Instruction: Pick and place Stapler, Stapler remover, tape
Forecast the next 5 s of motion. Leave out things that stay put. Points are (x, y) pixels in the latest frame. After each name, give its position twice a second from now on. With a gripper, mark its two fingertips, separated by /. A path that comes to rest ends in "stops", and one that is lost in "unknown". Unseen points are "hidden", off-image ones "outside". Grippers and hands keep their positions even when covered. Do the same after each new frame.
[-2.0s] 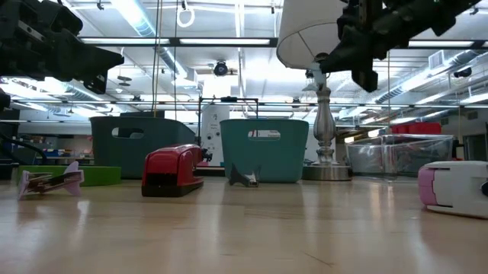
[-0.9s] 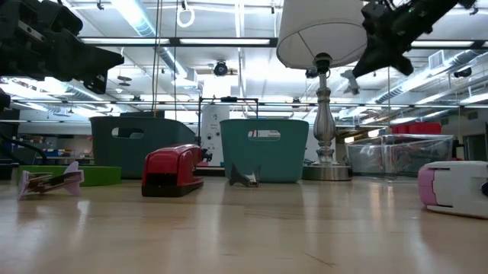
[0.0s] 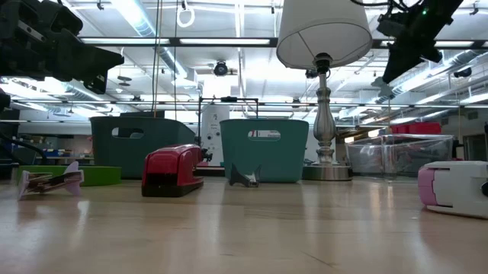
white staple remover: (383, 88) (390, 96) (394, 101) (402, 84) (415, 106) (419, 124) (401, 132) (401, 135) (406, 174) stops
robot's right gripper: (384, 82)/(384, 82) (390, 91)/(390, 91) (396, 97)/(396, 97) (403, 79)/(403, 79) (416, 102)/(416, 102) (417, 121)/(417, 121) (401, 128)/(401, 128) (400, 130)/(401, 130) (396, 130)/(405, 130) (388, 116)/(399, 118) (383, 96)/(392, 101)

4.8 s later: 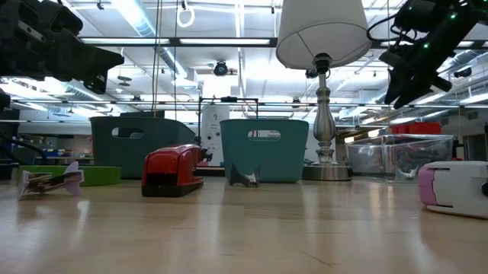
robot's right gripper: (385, 104)/(394, 107) (373, 82)/(379, 90) (363, 64)/(366, 74) (373, 45)/(370, 58) (404, 26)/(391, 45) (431, 41)/(409, 59) (461, 13)/(427, 44) outside/(436, 100) outside/(420, 142) outside/(433, 171) outside/(429, 187)

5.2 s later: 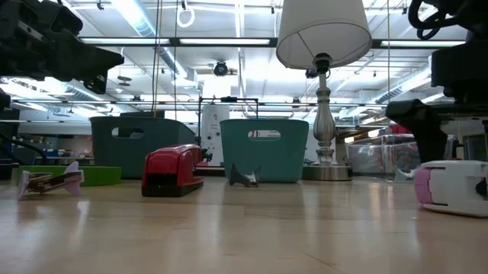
pink and white stapler: (457, 187) (425, 146) (393, 105) (359, 66) (324, 30) (296, 1) (294, 1) (285, 2) (280, 3) hidden hidden
robot's left gripper: (120, 60)/(120, 59) (120, 60)/(120, 59) (120, 60)/(120, 59) (120, 60)/(120, 60) (120, 60)/(120, 59) (120, 59)/(120, 59) (117, 8)/(117, 8) outside outside outside outside
robot's right gripper: outside/(431, 190) outside/(433, 185) (459, 147)/(387, 139) (353, 70)/(322, 83) outside/(272, 7) outside outside outside outside outside outside

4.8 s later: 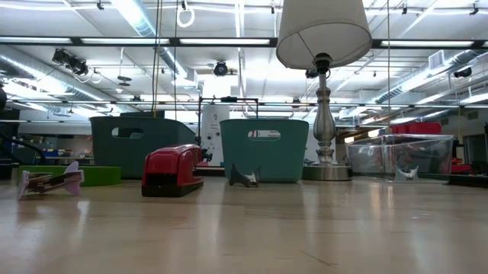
pink and white stapler: hidden hidden hidden hidden hidden hidden (258, 2) (238, 28) (211, 66) (195, 84) (178, 99)
robot's left gripper: outside outside outside outside outside outside outside (231, 12)/outside (209, 58)/(221, 48) (192, 74)/(205, 68) (175, 89)/(190, 85)

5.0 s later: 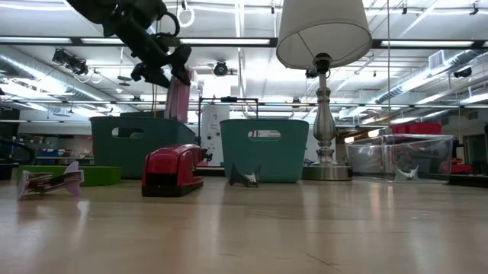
pink and white stapler: (178, 99) (160, 111) hidden hidden hidden hidden hidden hidden hidden hidden hidden
robot's left gripper: (175, 89)/(190, 85) (153, 110)/(171, 105) (155, 129)/(173, 124) (163, 140)/(182, 134) (165, 138)/(185, 132) (164, 138)/(186, 131) (176, 106)/(195, 93) (202, 66)/(209, 45) (207, 45)/(199, 27) (207, 46)/(200, 28) (207, 47)/(201, 30)
robot's right gripper: outside outside outside outside outside outside outside outside outside outside/(323, 3) outside/(378, 1)

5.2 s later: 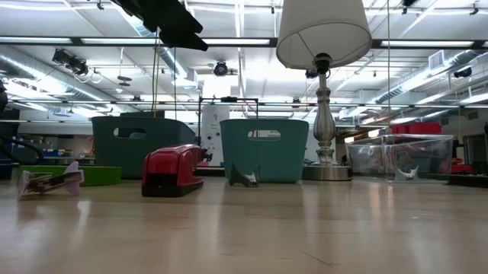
teal staple remover: hidden hidden hidden hidden hidden hidden hidden hidden (473, 105) (441, 109) (408, 113)
robot's right gripper: outside/(410, 7) outside outside outside outside outside outside outside (478, 111)/(468, 115) (429, 104)/(428, 107) (402, 114)/(403, 113)

